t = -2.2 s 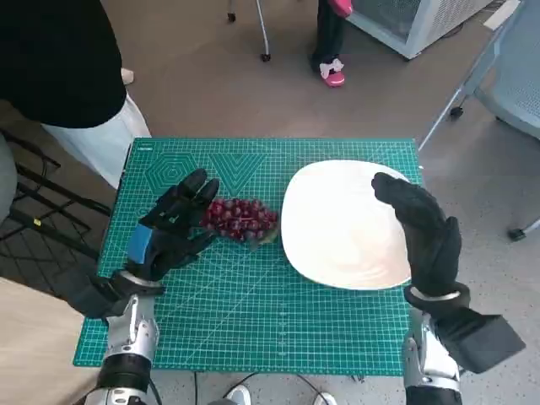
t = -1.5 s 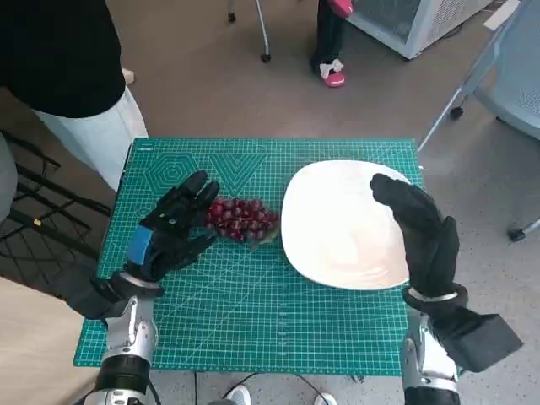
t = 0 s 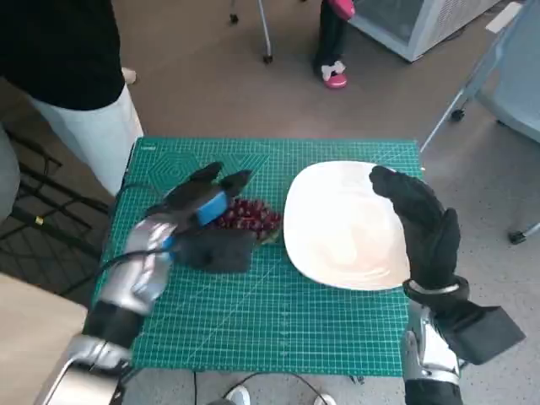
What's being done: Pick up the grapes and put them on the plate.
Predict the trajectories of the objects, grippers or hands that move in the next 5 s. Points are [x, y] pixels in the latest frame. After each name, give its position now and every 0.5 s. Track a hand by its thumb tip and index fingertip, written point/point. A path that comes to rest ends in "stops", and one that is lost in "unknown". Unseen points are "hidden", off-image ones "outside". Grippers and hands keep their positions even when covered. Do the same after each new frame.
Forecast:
bunch of red grapes: [239, 219] [239, 219] [239, 219] [239, 219] [238, 219] [236, 217] [231, 215] [227, 213] [226, 212] [221, 206] [217, 189]
left robot hand: [236, 225]/[250, 172] [241, 227]/[259, 178] [245, 228]/[267, 184] [245, 228]/[267, 184] [244, 227]/[267, 187] [244, 225]/[265, 193] [243, 224]/[262, 198] [242, 223]/[260, 201] [240, 221]/[258, 200] [236, 214]/[253, 194] [232, 200]/[251, 176]
right robot hand: [451, 209]/[373, 170] [456, 210]/[377, 170] [461, 210]/[381, 170] [462, 209]/[383, 170] [463, 209]/[384, 170] [463, 209]/[385, 170] [464, 209]/[385, 170] [465, 209]/[386, 170] [465, 210]/[387, 170] [464, 208]/[386, 168] [463, 204]/[385, 164]

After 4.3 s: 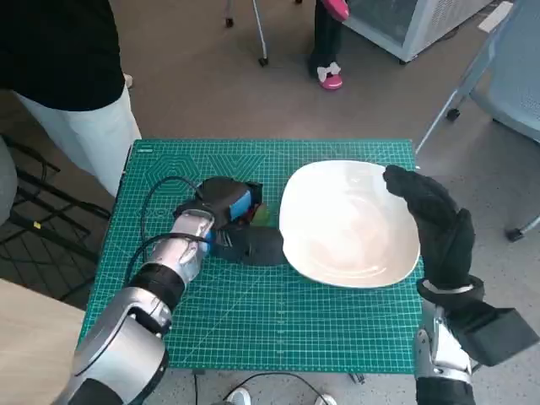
bunch of red grapes: [224, 211] [217, 197] [216, 177] [217, 181] [223, 182] [271, 170] [325, 168] [344, 175] [347, 177] [361, 210] [364, 219]
left robot hand: [238, 219]/[256, 200] [232, 207]/[249, 186] [231, 190]/[254, 162] [234, 192]/[261, 166] [240, 194]/[268, 168] [289, 183]/[320, 157] [342, 181]/[375, 155] [360, 187]/[396, 162] [363, 190]/[397, 165] [368, 193]/[404, 148] [356, 197]/[389, 136]
right robot hand: [464, 210]/[386, 170] [464, 204]/[386, 165] [462, 202]/[384, 163] [462, 202]/[382, 164] [466, 202]/[385, 162] [472, 203]/[391, 163] [483, 213]/[403, 169] [494, 219]/[413, 171] [499, 222]/[418, 172] [495, 222]/[416, 172] [486, 220]/[408, 172]

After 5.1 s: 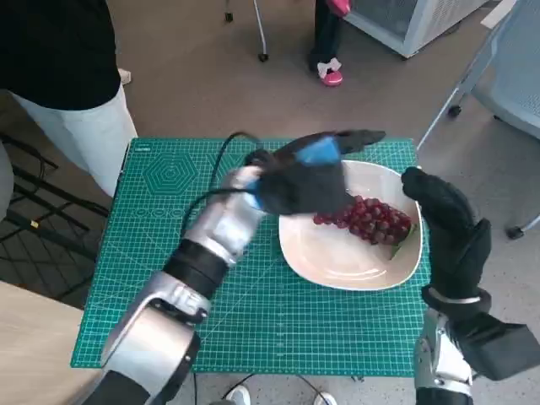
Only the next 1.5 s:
left robot hand: [353, 198]/[385, 134] [317, 177]/[325, 111] [247, 181]/[248, 126] [201, 195]/[201, 137]
right robot hand: [484, 219]/[406, 172] [474, 218]/[396, 171] [460, 212]/[383, 168] [452, 204]/[375, 163]

